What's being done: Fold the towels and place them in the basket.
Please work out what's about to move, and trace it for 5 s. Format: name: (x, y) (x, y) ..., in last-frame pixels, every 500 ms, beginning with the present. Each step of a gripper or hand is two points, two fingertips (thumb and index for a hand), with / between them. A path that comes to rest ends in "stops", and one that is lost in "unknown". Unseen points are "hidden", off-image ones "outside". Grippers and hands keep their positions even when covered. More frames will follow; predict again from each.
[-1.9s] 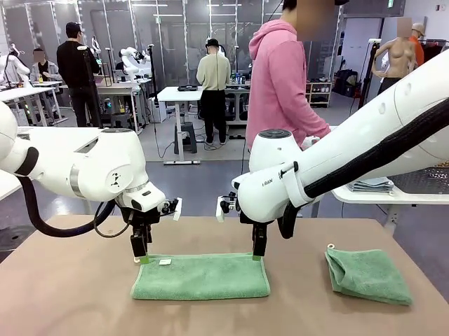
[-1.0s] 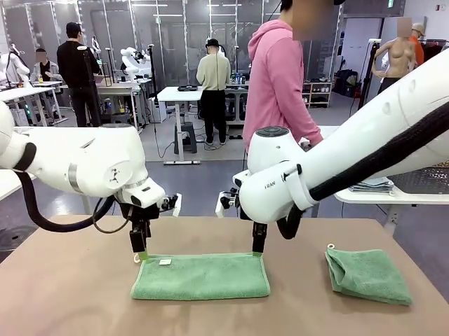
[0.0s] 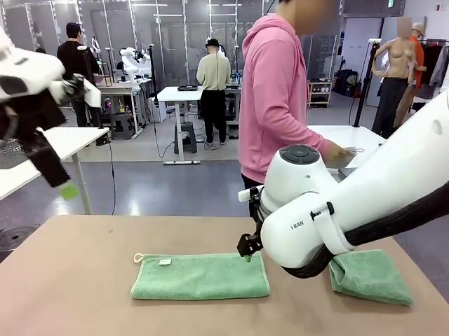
green towel with white tag: (201, 277) (201, 277) (201, 277) (201, 277) (201, 277) (201, 277) (202, 277) (203, 277) (221, 278) (243, 278) (226, 277)
hand on the left: (350, 152)/(353, 158) outside outside outside outside outside outside outside outside outside (331, 204)/(326, 210)
robot's left gripper: (71, 196)/(58, 172) (37, 186)/(23, 158) (40, 189)/(26, 162) (12, 158)/outside outside outside stops
robot's right gripper: (278, 250)/(248, 258) (277, 253)/(247, 260) (282, 259)/(251, 266) (280, 270)/(250, 273) (279, 271)/(249, 272) (275, 275)/(251, 275) (265, 275)/(255, 275) (257, 274)/(255, 274) (273, 273)/(272, 273) (293, 256)/(292, 256) (245, 245)/(244, 245)

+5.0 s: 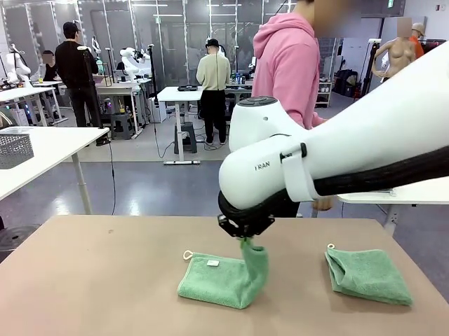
green towel with white tag: (226, 277) (218, 276) (215, 277) stops
gray towels: (370, 183) (370, 182) hidden hidden hidden hidden hidden hidden hidden hidden (347, 141)
dark gray plastic basket: hidden hidden (368, 151) (368, 151) (365, 150) hidden hidden hidden hidden hidden (349, 141)
hand on the left: (331, 204)/(326, 210) (375, 181)/(379, 190) outside outside outside outside outside outside (310, 196)/(304, 202) (284, 188)/(279, 192) outside
robot's right gripper: (245, 245)/(244, 245) (215, 245)/(213, 245) (203, 254)/(191, 252) (202, 253)/(185, 250) (211, 250)/(179, 246) (211, 250)/(179, 245) (211, 250)/(179, 245) (211, 250)/(179, 245) (211, 250)/(179, 245) (211, 250)/(179, 245) (236, 255)/(203, 241)

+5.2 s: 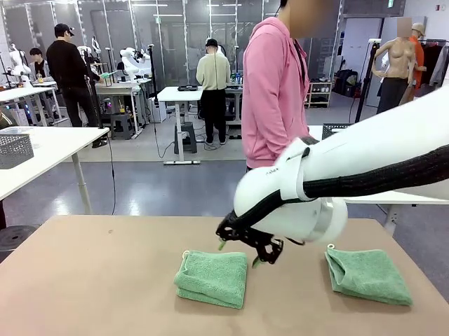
green towel with white tag: (212, 279) (212, 279) (212, 279) (212, 279) (211, 279) (209, 279) (207, 279) (213, 276) (248, 261) (281, 241) (310, 238)
hand on the left: outside outside (258, 185)/(253, 191) (192, 191)/(189, 196) (174, 196)/(172, 204) (187, 199)/(185, 207) (200, 202)/(198, 210) (213, 205)/(210, 212) (220, 204)/(217, 212) (215, 202)/(213, 209) (210, 201)/(207, 208)
hand on the right: outside outside outside outside outside outside outside (295, 201)/(298, 207) outside (290, 198)/(294, 204) (286, 199)/(290, 206)
robot's right gripper: (250, 265)/(219, 247) (250, 270)/(223, 249) (256, 288)/(231, 268) (244, 285)/(226, 270) (233, 282)/(226, 276) (227, 281)/(225, 279) (226, 280)/(224, 278) (229, 276)/(227, 275) (260, 246)/(257, 245) (288, 225)/(286, 226) (323, 210)/(321, 210)

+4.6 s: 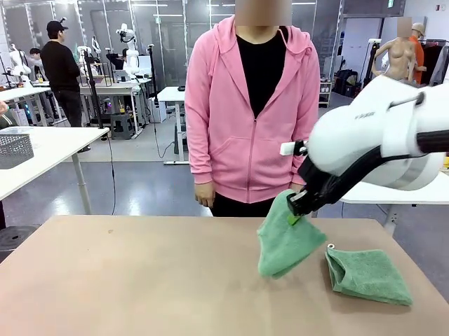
green towel with white tag: (287, 237) (316, 238) (344, 240) (361, 253) (365, 265) (366, 267) (366, 267) (366, 267) (366, 267) (366, 267) (367, 261)
hand on the left: (213, 201)/(211, 208) (209, 201)/(206, 208) (204, 200)/(202, 208) (203, 200)/(201, 208) (206, 201)/(203, 208) (210, 201)/(208, 208) (216, 202)/(213, 209) (221, 203)/(218, 210) (226, 201)/(223, 208) (231, 197)/(227, 205) (234, 192)/(230, 200)
hand on the right: (290, 198)/(294, 204) (285, 200)/(288, 206) (281, 201)/(283, 208) (279, 202)/(281, 209) (281, 203)/(283, 210) (285, 205)/(287, 212) (289, 207)/(291, 214) (294, 209)/(295, 216) (320, 214)/(322, 224) (362, 222)/(364, 237) (386, 234)/(396, 251)
robot's right gripper: (294, 221)/(292, 222) (331, 209)/(329, 210) (357, 223)/(355, 223) (371, 237)/(370, 238) (390, 260)/(375, 262) (394, 261)/(376, 264) (406, 250)/(376, 256) (406, 250)/(376, 256) (406, 250)/(376, 256) (413, 226)/(383, 235) outside/(427, 160)

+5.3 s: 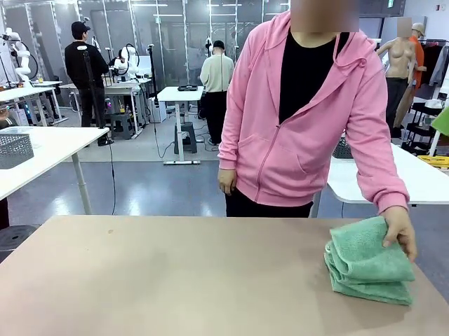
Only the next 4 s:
green towel with white tag: (369, 252) (362, 259) (344, 182) (328, 140) (335, 138) (343, 137) (348, 136) stops
green towel: (368, 276) (362, 272) (341, 192) (328, 145) (335, 143) (343, 141) (348, 140) stops
hand on the left: (234, 188)/(230, 195) (234, 188)/(230, 195) (227, 201)/(224, 209) (237, 222)/(232, 228) (261, 208)/(253, 214) (286, 195)/(274, 200) (305, 184)/(292, 189) (303, 187)/(298, 194) (299, 194)/(295, 202)
hand on the right: (384, 245)/(407, 259) (368, 255)/(393, 266) (346, 167)/(357, 170) (330, 128)/(327, 133) (333, 124)/(333, 124) (337, 120)/(340, 116) (322, 117)/(328, 112) outside outside

